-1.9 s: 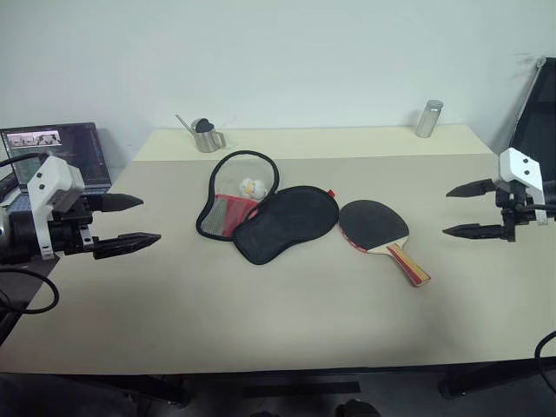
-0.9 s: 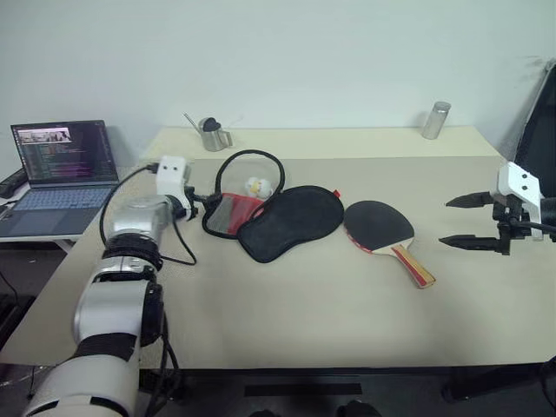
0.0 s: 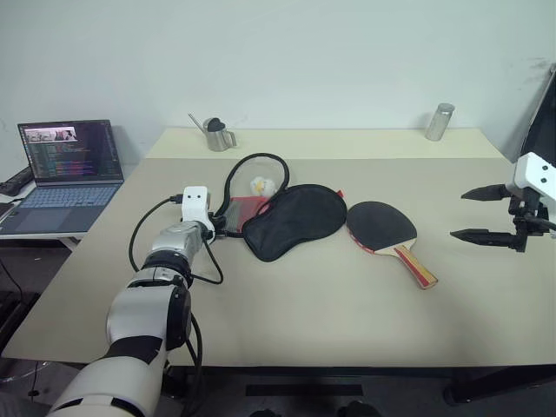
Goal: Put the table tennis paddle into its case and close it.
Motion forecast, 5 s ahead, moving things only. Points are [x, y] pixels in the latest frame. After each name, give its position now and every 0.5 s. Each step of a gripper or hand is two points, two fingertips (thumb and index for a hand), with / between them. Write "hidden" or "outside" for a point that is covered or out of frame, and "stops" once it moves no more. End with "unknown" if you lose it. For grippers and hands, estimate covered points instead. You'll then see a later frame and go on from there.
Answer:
red and black paddle case: [273, 210] [247, 207] [265, 198] [247, 195] [263, 195] [283, 193] [298, 190] [307, 190] [311, 191] [311, 193] [306, 195]
white plush zipper charm: [263, 187] [251, 184] [253, 182] [247, 182] [251, 181] [255, 180] [259, 179] stops
left gripper: [227, 222]/[217, 215] [183, 221]/[177, 215] [210, 211]/[204, 205] [199, 205]/[192, 200] [218, 201]/[211, 197] [242, 197]/[235, 193] [263, 194]/[257, 190] [274, 193]/[269, 189] [280, 193]/[275, 189] [279, 195]/[274, 191] [270, 196]/[265, 192]

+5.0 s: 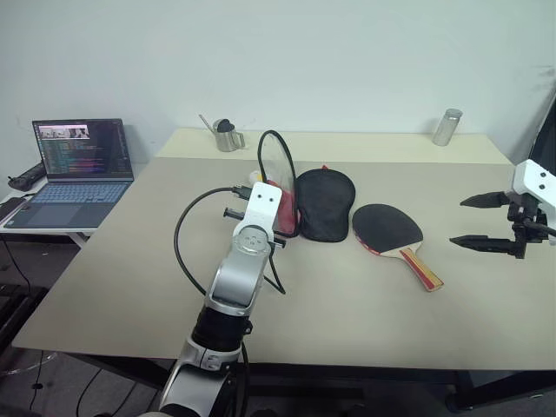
black table tennis paddle: [396, 239] [396, 239] [396, 239] [396, 239] [396, 239] [393, 228] [387, 209] [361, 175] [322, 173] [284, 172] [289, 187]
red and black paddle case: [306, 195] [316, 195] [302, 198] [292, 204] [291, 205] [286, 205] [276, 206] [270, 206] [265, 206] [259, 207] [259, 207]
white plush zipper charm: [261, 179] [261, 179] [261, 179] [261, 179] [263, 179] [257, 179] [247, 180] [240, 180] [235, 181] [229, 182] [229, 182]
left gripper: [270, 196]/[265, 192] [287, 197]/[281, 192] [271, 203]/[265, 198] [265, 222]/[239, 205] [264, 232]/[240, 205] [260, 237]/[239, 209] [256, 239]/[235, 212] [253, 243]/[230, 216] [250, 248]/[226, 221] [247, 253]/[222, 226] [245, 253]/[222, 227]
right gripper: [448, 240]/[460, 204] [446, 241]/[456, 205] [441, 241]/[450, 206] [431, 240]/[442, 206] [413, 256]/[438, 240] [401, 251]/[426, 245] [393, 233]/[410, 227] [364, 203]/[379, 198] [324, 203]/[338, 198] [284, 202]/[297, 199] [287, 215]/[300, 212]

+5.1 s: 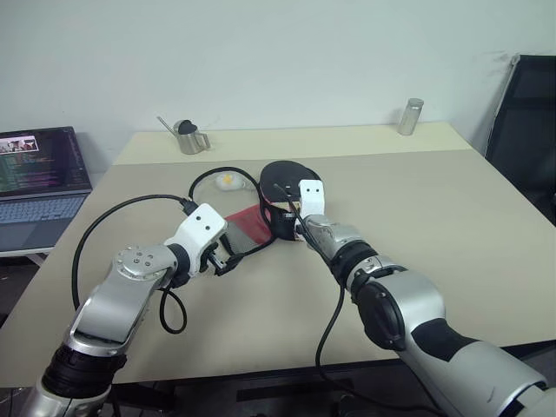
left gripper: [245, 254]/[222, 228] [243, 251]/[220, 225] [248, 252]/[223, 226] [251, 251]/[228, 224] [251, 251]/[228, 224] [251, 251]/[229, 224] [252, 253]/[229, 226] [252, 254]/[229, 227] [252, 254]/[229, 227] [229, 228]/[199, 210] [217, 222]/[191, 205]
right gripper: [288, 219]/[301, 215] [287, 219]/[301, 215] [278, 200]/[304, 193] [285, 221]/[304, 215] [289, 218]/[306, 213] [291, 216]/[306, 211] [290, 215]/[305, 210] [289, 214]/[304, 209] [281, 215]/[309, 208] [321, 201]/[334, 175] [322, 221]/[342, 195]

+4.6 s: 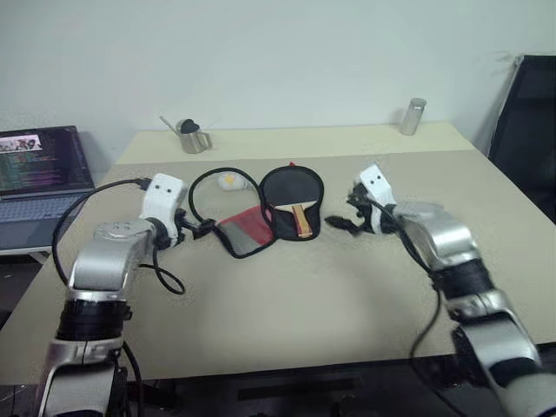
black table tennis paddle: [294, 195] [300, 196] [305, 196] [305, 196] [309, 196] [316, 196] [316, 196] [313, 196] [308, 196] [302, 196] [298, 196]
red and black paddle case: [260, 208] [268, 207] [275, 206] [275, 206] [279, 205] [289, 201] [305, 197] [312, 201] [307, 201] [301, 202] [297, 202]
white plush zipper charm: [232, 182] [239, 181] [245, 180] [245, 180] [249, 180] [255, 178] [254, 178] [250, 179] [245, 180] [241, 182] [237, 182]
left gripper: [215, 222]/[182, 203] [218, 222]/[193, 205] [222, 222]/[204, 207] [229, 222]/[213, 207] [223, 223]/[213, 212] [246, 206]/[234, 197] [280, 180]/[263, 172] [296, 190]/[275, 177] [262, 228]/[245, 207] [228, 267]/[215, 236] [191, 264]/[174, 234]
right gripper: [324, 219]/[347, 198] [321, 221]/[341, 194] [320, 224]/[336, 191] [322, 229]/[337, 196] [322, 232]/[336, 199] [321, 232]/[336, 199] [332, 228]/[348, 196] [339, 223]/[356, 197] [328, 222]/[339, 211] [318, 221]/[323, 224] [301, 219]/[308, 226]

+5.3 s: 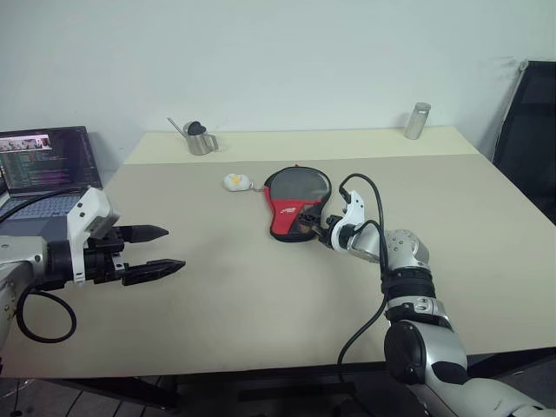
black table tennis paddle: [298, 196] [296, 198] [296, 201] [300, 226] [311, 256] [318, 274] [320, 280] [318, 281] [317, 281] stops
red and black paddle case: [296, 202] [294, 202] [295, 206] [300, 232] [312, 264] [319, 284] [321, 291] [319, 291] [317, 291] stops
white plush zipper charm: [237, 182] [237, 182] [238, 182] [254, 191] [261, 209] [266, 221] [269, 224] [267, 225] stops
left gripper: [186, 262]/[169, 232] [184, 265]/[167, 234] [186, 264]/[169, 234] [196, 259]/[181, 230] [205, 253]/[193, 224] [208, 252]/[197, 222] [208, 251]/[197, 222] [216, 227]/[199, 201] [240, 219]/[220, 196] [255, 218]/[234, 196] [274, 226]/[252, 210]
right gripper: [297, 218]/[304, 228] [302, 222]/[305, 229] [307, 225]/[308, 232] [317, 258]/[317, 265] [336, 301]/[336, 307] [347, 327]/[347, 333] [346, 334]/[349, 342] [324, 259]/[342, 239] [303, 260]/[327, 241] [294, 266]/[318, 251] [290, 270]/[312, 255]

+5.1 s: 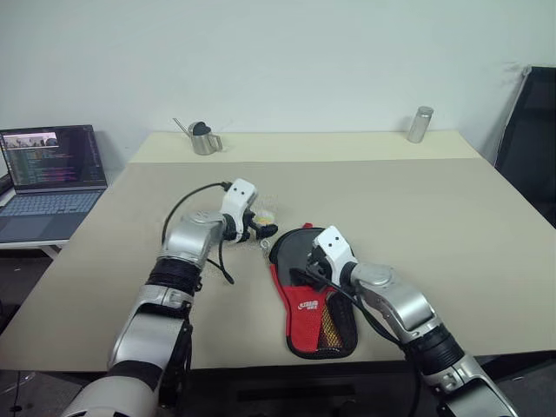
white plush zipper charm: [263, 224] [265, 225] [265, 221] [269, 212] [284, 204] [310, 201] [327, 206] [326, 215] [324, 218] stops
white round device with black dots: hidden hidden hidden hidden hidden [34, 160] [46, 183] [29, 196] hidden hidden hidden
left gripper: [278, 228]/[255, 214] [276, 230]/[258, 218] [271, 223]/[259, 215] [274, 214]/[263, 206] [289, 208]/[280, 199] [313, 208]/[307, 195] [329, 214]/[328, 197] [330, 225]/[328, 199] [329, 242]/[325, 210] [331, 261]/[323, 229] [332, 280]/[321, 248]
right gripper: [289, 271]/[311, 256] [287, 274]/[309, 259] [287, 277]/[309, 261] [285, 283]/[307, 265] [284, 292]/[306, 272] [284, 297]/[306, 276] [282, 298]/[304, 277] [278, 301]/[301, 280] [297, 284]/[316, 260] [327, 254]/[340, 224] [356, 223]/[363, 189]
human hand: outside outside outside outside outside [34, 181]/[37, 146] [45, 209]/[66, 167] [27, 221]/[64, 182] outside outside outside

